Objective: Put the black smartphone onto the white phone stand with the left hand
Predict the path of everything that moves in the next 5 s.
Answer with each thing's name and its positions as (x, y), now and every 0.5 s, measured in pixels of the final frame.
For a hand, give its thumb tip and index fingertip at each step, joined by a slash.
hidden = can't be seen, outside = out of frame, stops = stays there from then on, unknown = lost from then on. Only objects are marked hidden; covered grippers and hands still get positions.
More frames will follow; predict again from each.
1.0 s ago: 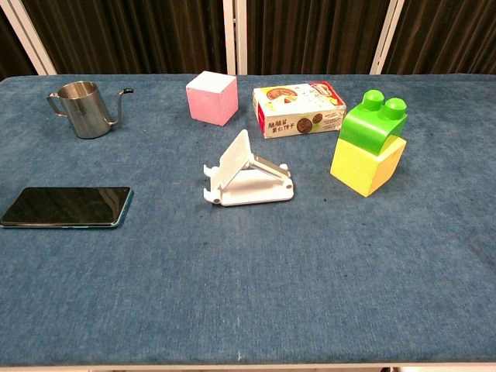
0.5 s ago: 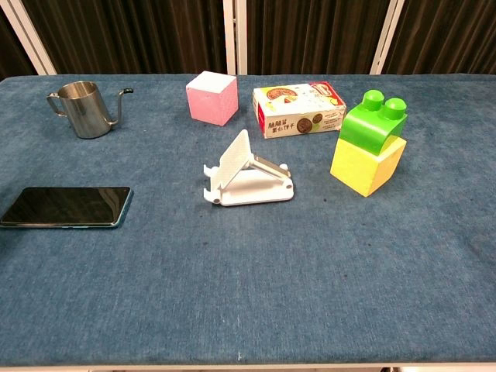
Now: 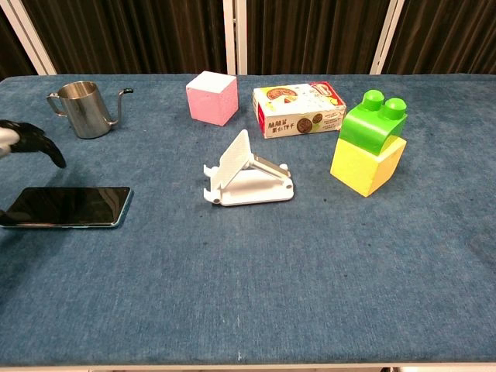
black smartphone: (67, 207) (67, 207) (67, 205) (73, 192) (84, 182) (128, 144) (204, 122) (236, 123) (236, 134) (239, 139) (243, 143)
left hand: (14, 222)/(64, 166) (60, 231)/(91, 184) (67, 231)/(93, 185) (73, 218)/(92, 170) (87, 207)/(104, 162) (133, 170)/(142, 123) (213, 146)/(218, 104) (248, 144)/(243, 102) (247, 157)/(243, 113) (250, 160)/(246, 117) (253, 167)/(246, 116)

